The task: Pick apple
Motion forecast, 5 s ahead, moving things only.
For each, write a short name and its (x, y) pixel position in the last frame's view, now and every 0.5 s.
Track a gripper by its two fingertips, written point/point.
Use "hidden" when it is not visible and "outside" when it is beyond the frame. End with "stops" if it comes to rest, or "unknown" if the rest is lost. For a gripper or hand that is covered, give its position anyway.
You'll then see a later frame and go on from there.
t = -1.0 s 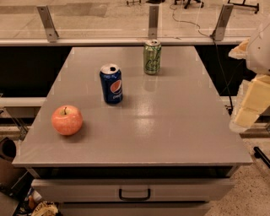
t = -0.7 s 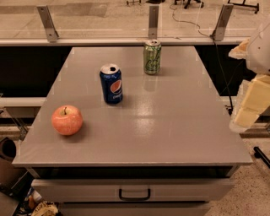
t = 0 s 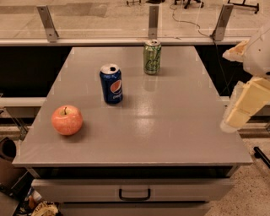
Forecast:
robot gripper: (225, 128)/(224, 55) (191, 134)/(196, 64) (158, 137)/(167, 66) (136, 138)/(147, 67) (132, 135)/(144, 66) (117, 144)/(131, 76) (103, 153)/(118, 86) (86, 157)/(103, 90) (69, 160)/(89, 94) (55, 155)/(77, 92) (48, 152)/(70, 93)

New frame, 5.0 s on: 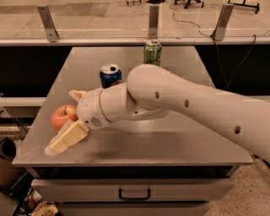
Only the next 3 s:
red apple: (67, 120) (67, 120) (66, 121) (64, 120) (63, 116) (63, 108) (65, 90)
robot gripper: (48, 152)/(70, 93) (48, 142)/(65, 97) (47, 136)/(60, 103) (46, 131)/(56, 105) (46, 127)/(56, 101) (46, 118)/(55, 92) (47, 102)/(55, 74)

